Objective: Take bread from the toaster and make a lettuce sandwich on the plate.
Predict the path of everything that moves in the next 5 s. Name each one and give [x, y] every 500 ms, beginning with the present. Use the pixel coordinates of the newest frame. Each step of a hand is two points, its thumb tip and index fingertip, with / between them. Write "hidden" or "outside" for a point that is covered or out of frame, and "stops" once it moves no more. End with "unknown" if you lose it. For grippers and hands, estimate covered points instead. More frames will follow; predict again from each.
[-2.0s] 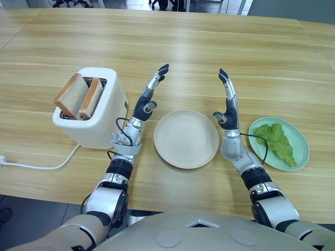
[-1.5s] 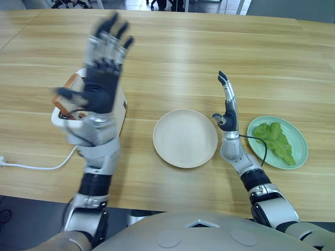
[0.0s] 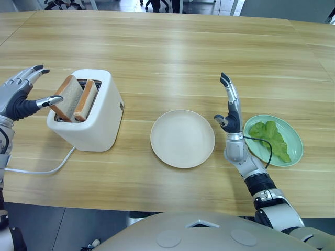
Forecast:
white bread slice: [69, 100] [69, 99] [67, 95] [67, 87] [62, 80] [67, 68] [135, 86] [175, 113] [175, 132] [175, 140] [180, 140]
green lettuce leaf: [271, 140] [271, 140] [271, 140] [271, 140] [271, 140] [271, 140] [271, 140] [271, 139] [274, 139] [281, 141] [281, 137]
mint green plate: [274, 141] [274, 141] [274, 141] [274, 141] [274, 141] [274, 141] [274, 141] [274, 140] [277, 141] [288, 144] [290, 146]
white toaster: [86, 110] [86, 110] [87, 109] [90, 109] [91, 109] [91, 109] [91, 109] [91, 110] [92, 109] stops
left robot hand: [63, 98]/[43, 66] [74, 110]/[59, 80] [70, 103]/[61, 75] [63, 85]/[56, 58] [58, 73]/[50, 64] [61, 58]/[55, 52] [136, 76]/[127, 60] [182, 104]/[178, 90] [183, 124]/[182, 114] [183, 133]/[183, 121] [188, 118]/[191, 109]
right robot hand: [215, 117]/[222, 73] [215, 117]/[222, 73] [215, 118]/[222, 74] [215, 118]/[222, 74] [215, 118]/[223, 74] [221, 116]/[232, 74] [248, 108]/[270, 77] [259, 124]/[283, 101] [256, 135]/[276, 118] [265, 137]/[272, 125] [264, 134]/[268, 123]

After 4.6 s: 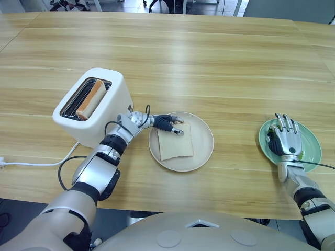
white bread slice: [92, 101] [92, 101] [92, 101] [91, 101] [90, 102] [88, 102] [86, 102] [86, 103] [89, 99] [85, 89] [77, 77]
green lettuce leaf: [283, 141] [280, 136] [276, 126] [220, 128] [185, 142] [183, 140] [181, 138] stops
mint green plate: [290, 145] [290, 146] [290, 146] [289, 145] [288, 144] [285, 144] [283, 143] stops
left robot hand: [184, 134]/[184, 121] [189, 114]/[193, 106] [190, 106]/[198, 94] [180, 106]/[192, 65] [97, 82]/[91, 13] [93, 93]/[85, 40] [89, 105]/[80, 67] [85, 108]/[82, 80] [89, 101]/[86, 83] [82, 87]/[77, 75] [69, 71]/[63, 60]
right robot hand: [268, 137]/[272, 126] [263, 133]/[267, 122] [259, 127]/[264, 116] [210, 133]/[209, 122] [175, 154]/[172, 146] [171, 148]/[168, 140] [167, 142]/[163, 135] [162, 151]/[159, 128] [169, 157]/[166, 114] [174, 151]/[175, 107] [178, 148]/[181, 104]

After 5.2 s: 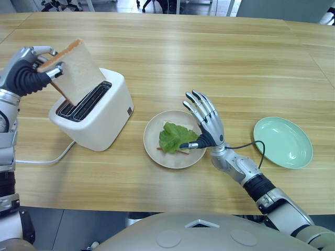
white bread slice: [175, 138] [176, 138] [177, 138] [177, 138] [177, 138] [177, 137] [175, 133] [175, 133] [176, 133] [176, 133] [180, 124]
white bread slice: [73, 72] [125, 86] [172, 108] [182, 132] [183, 135] [181, 134] [178, 131] [179, 131] [180, 131] [180, 131] [183, 122]
green lettuce leaf: [180, 138] [181, 138] [182, 138] [182, 138] [182, 138] [181, 136] [180, 132] [180, 132] [181, 132] [182, 132] [185, 123]
beige plate: [175, 140] [177, 139] [177, 139] [178, 139] [178, 139] [177, 138] [175, 135] [175, 135] [176, 134] [176, 134] [180, 123]
mint green plate: [283, 143] [285, 143] [287, 144] [287, 144] [287, 145] [285, 146] [286, 147] [287, 147] [289, 147] stops
white toaster: [92, 109] [93, 109] [94, 108] [95, 108] [96, 107] [96, 107] [97, 107] [97, 107] [98, 107] [98, 107] [101, 107]
left robot hand: [64, 64]/[57, 54] [119, 76]/[116, 67] [169, 96]/[170, 87] [183, 118]/[185, 112] [185, 121]/[186, 116] [185, 115]/[187, 110] [186, 88]/[195, 78] [170, 74]/[189, 58] [163, 133]/[174, 131] [162, 188]/[165, 189] [162, 169]/[165, 168]
right robot hand: [180, 146]/[183, 102] [198, 139]/[207, 97] [209, 138]/[222, 97] [194, 160]/[198, 119] [183, 175]/[179, 138] [182, 174]/[175, 139] [180, 172]/[174, 138] [183, 157]/[178, 123] [188, 152]/[184, 132] [187, 185]/[184, 185] [180, 175]/[177, 173]

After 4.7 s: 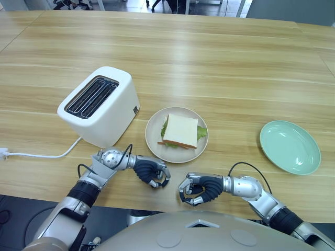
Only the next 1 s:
white bread slice: [176, 133] [183, 118] [184, 102]
white bread slice: [181, 131] [185, 117] [185, 101]
green lettuce leaf: [182, 132] [186, 117] [186, 101]
beige plate: [177, 134] [182, 116] [181, 102]
left robot hand: [160, 185]/[163, 186] [164, 158]/[166, 157] [179, 129]/[182, 110]
right robot hand: [186, 200]/[183, 201] [176, 158]/[173, 155] [183, 131]/[182, 129]

